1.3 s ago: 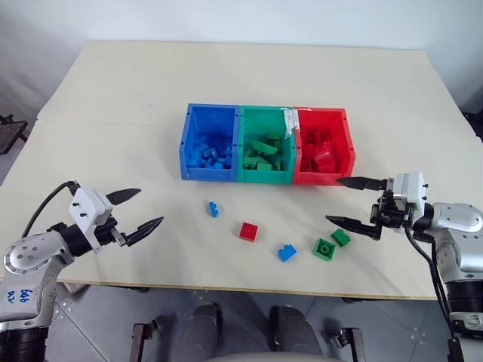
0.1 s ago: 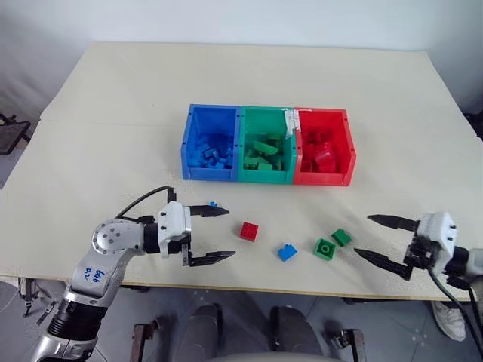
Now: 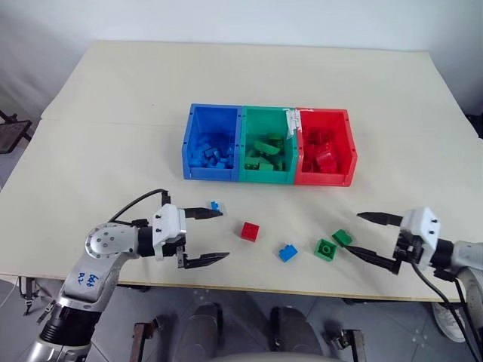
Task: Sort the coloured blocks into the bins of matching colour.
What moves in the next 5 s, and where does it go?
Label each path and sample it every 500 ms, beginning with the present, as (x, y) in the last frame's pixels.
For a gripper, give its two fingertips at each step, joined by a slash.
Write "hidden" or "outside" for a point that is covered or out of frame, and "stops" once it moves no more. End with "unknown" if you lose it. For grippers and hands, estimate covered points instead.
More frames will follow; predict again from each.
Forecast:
small green block: (341, 238) (314, 205) (287, 172) (260, 156) (258, 156) (257, 156) (263, 157) stops
square green block: (325, 250) (325, 250) (326, 251) (326, 251) (323, 249) (321, 247) (327, 243) (301, 162) (275, 134) (259, 133) (257, 135)
left gripper: (223, 213)/(229, 253) (210, 209)/(221, 246) (197, 205)/(212, 239) (188, 200)/(208, 232) (206, 198)/(220, 234) (223, 197)/(232, 235) (209, 207)/(220, 246) (196, 200)/(213, 235) (199, 196)/(216, 230) (227, 203)/(238, 242) (225, 210)/(235, 249)
right gripper: (356, 214)/(343, 246) (328, 185)/(313, 211) (300, 155)/(284, 177) (278, 127)/(259, 152) (326, 177)/(311, 207) (374, 227)/(362, 263) (326, 230)/(321, 251) (299, 153)/(285, 168) (296, 135)/(276, 159) (354, 183)/(336, 214) (329, 221)/(325, 257)

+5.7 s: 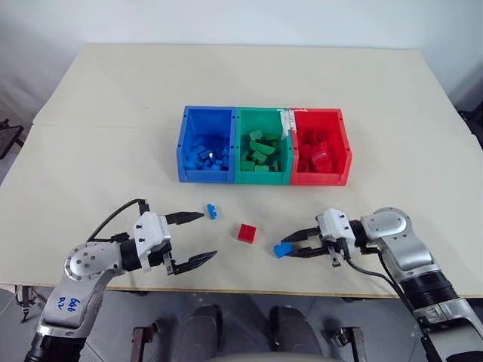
wide blue block: (283, 249) (224, 165) (203, 136) (205, 139) (208, 140) (209, 140) (212, 140) hidden (205, 140) stops
red block: (247, 233) (245, 234) (244, 234) (245, 234) (247, 234) (249, 234) (277, 197) (316, 143) (316, 149) stops
left gripper: (205, 215)/(217, 252) (167, 206)/(191, 231) (165, 199)/(191, 225) (183, 200)/(200, 233) (188, 205)/(195, 241) (246, 216)/(248, 246) (279, 188)/(283, 206) (297, 140)/(306, 163) (253, 163)/(260, 197) (212, 183)/(222, 218) (184, 194)/(203, 225)
right gripper: (281, 241)/(285, 254) (228, 158)/(225, 171) (240, 139)/(231, 166) (312, 175)/(302, 211) (370, 206)/(360, 244) (352, 210)/(346, 253) (364, 216)/(352, 254) (367, 211)/(350, 245) (354, 202)/(338, 236) (346, 199)/(335, 236) (341, 200)/(335, 241)

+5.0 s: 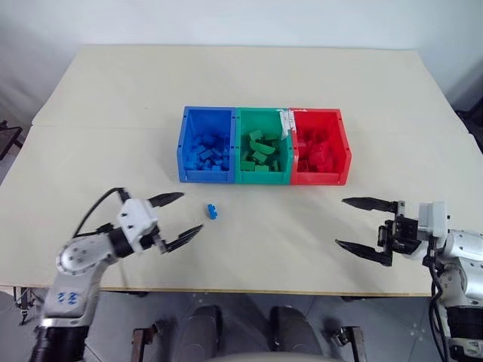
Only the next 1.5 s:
narrow blue block: (213, 211) (211, 186) (210, 161) (209, 148)
left gripper: (184, 194)/(203, 225) (193, 166)/(211, 192) (201, 138)/(220, 159) (204, 124)/(226, 148)
right gripper: (341, 200)/(335, 241) (339, 198)/(330, 238) (336, 195)/(326, 235) (334, 193)/(322, 232)

